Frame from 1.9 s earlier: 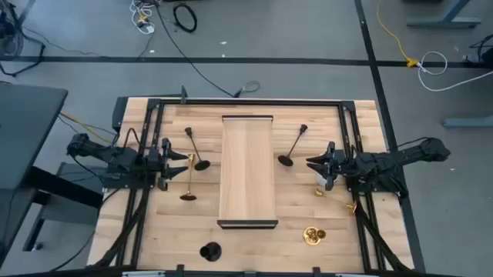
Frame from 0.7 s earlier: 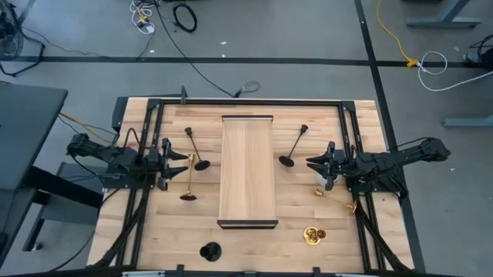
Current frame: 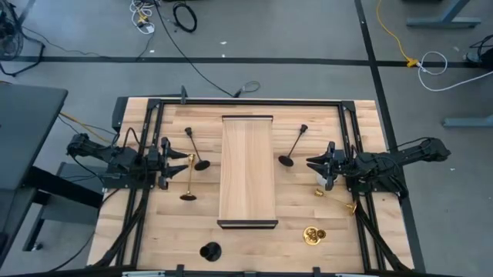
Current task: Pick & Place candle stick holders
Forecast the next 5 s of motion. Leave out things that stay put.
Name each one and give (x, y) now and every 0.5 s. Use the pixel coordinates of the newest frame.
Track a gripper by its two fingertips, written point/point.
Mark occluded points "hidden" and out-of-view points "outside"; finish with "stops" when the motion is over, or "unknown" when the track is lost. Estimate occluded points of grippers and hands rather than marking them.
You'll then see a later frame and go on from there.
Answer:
robot's right gripper: (306, 163)/(306, 159) (308, 157)/(308, 154) (325, 124)/(327, 123) (311, 123)/(314, 123) (296, 132)/(298, 132) (297, 137)/(300, 137) (297, 141)/(300, 142) (294, 143)/(296, 144) (294, 145)/(299, 146) (291, 146)/(301, 148) (290, 144)/(299, 147)

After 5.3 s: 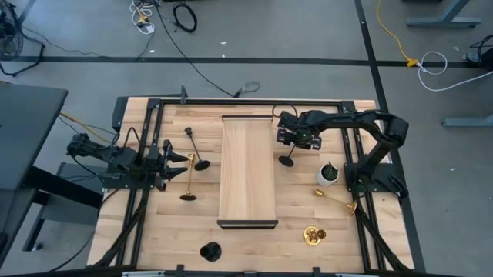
black candlestick holder: (293, 146) (293, 146) (293, 146) (294, 147) (295, 147) (296, 132) (297, 117) (292, 106) (281, 104) (269, 113) (262, 128)
robot's right gripper: (290, 145)/(300, 147) (289, 145)/(298, 147) (292, 146)/(296, 146) (294, 147)/(294, 147) (295, 146)/(295, 146) (297, 137)/(297, 137) (299, 118)/(299, 118) (289, 103)/(289, 103) (278, 104)/(278, 104) (266, 113)/(266, 113) (259, 130)/(259, 130)

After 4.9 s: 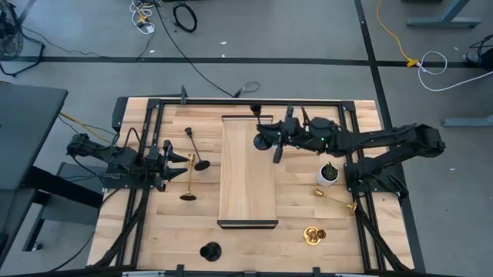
black candlestick holder: (260, 127) (270, 130) (267, 129) (264, 127) stops
robot's right gripper: (257, 128)/(257, 128) (267, 131)/(267, 131) (264, 125)/(264, 125) (259, 127)/(259, 127) (259, 126)/(259, 126) (259, 127)/(260, 125) (258, 128)/(260, 125) (257, 131)/(261, 122) (256, 133)/(261, 122) (257, 135)/(262, 123) (265, 143)/(270, 131)

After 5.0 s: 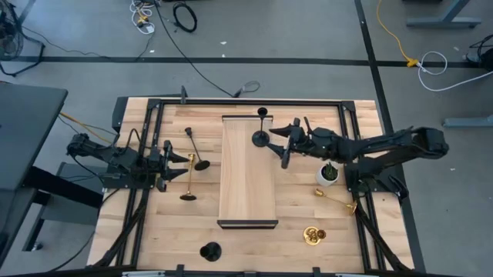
robot's right gripper: (265, 143)/(270, 131) (278, 154)/(282, 142) (291, 167)/(294, 159) (303, 190)/(306, 186) (318, 208)/(321, 207) (330, 206)/(332, 205) (337, 201)/(339, 200) (329, 191)/(331, 190) (333, 196)/(334, 195) (334, 201)/(335, 200) (331, 200)/(332, 199)

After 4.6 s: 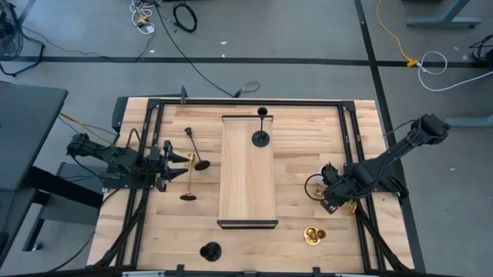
gold candlestick holder: (337, 201) (337, 201) (337, 201) (337, 201) (337, 201) (337, 202) (333, 199) (315, 184) (297, 169) (283, 161) (268, 154)
robot's right gripper: (333, 201)/(334, 201) (331, 200)/(332, 199) (333, 200)/(337, 196) (331, 202)/(336, 197) (332, 200)/(335, 198) (334, 200)/(334, 199) (331, 200)/(331, 200) (315, 190)/(315, 190) (294, 167)/(294, 166) (278, 157)/(278, 157) (263, 151)/(263, 151)

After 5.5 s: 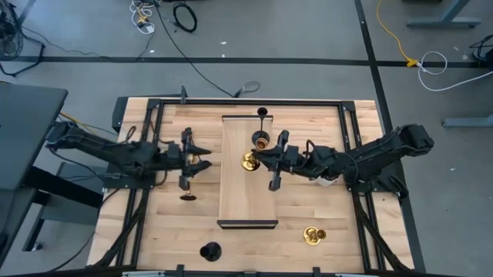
gold candlestick holder: (255, 153) (255, 155) (254, 157) (254, 157) (254, 158) (254, 157) (248, 144) (237, 131) (221, 127) (226, 128) (230, 127)
robot's left gripper: (214, 154)/(214, 164) (238, 155)/(237, 165) (256, 159)/(255, 169) (259, 158)/(259, 165) (259, 162)/(259, 163) (258, 159)/(258, 159) (248, 140)/(248, 141) (238, 134)/(238, 134) (226, 131)/(226, 131) (233, 132)/(233, 133) (235, 130)/(235, 130)
robot's right gripper: (252, 152)/(252, 152) (251, 155)/(251, 155) (251, 156)/(251, 156) (251, 157)/(251, 156) (250, 157)/(251, 156) (250, 160)/(251, 154) (251, 161)/(253, 156) (253, 166)/(255, 160) stops

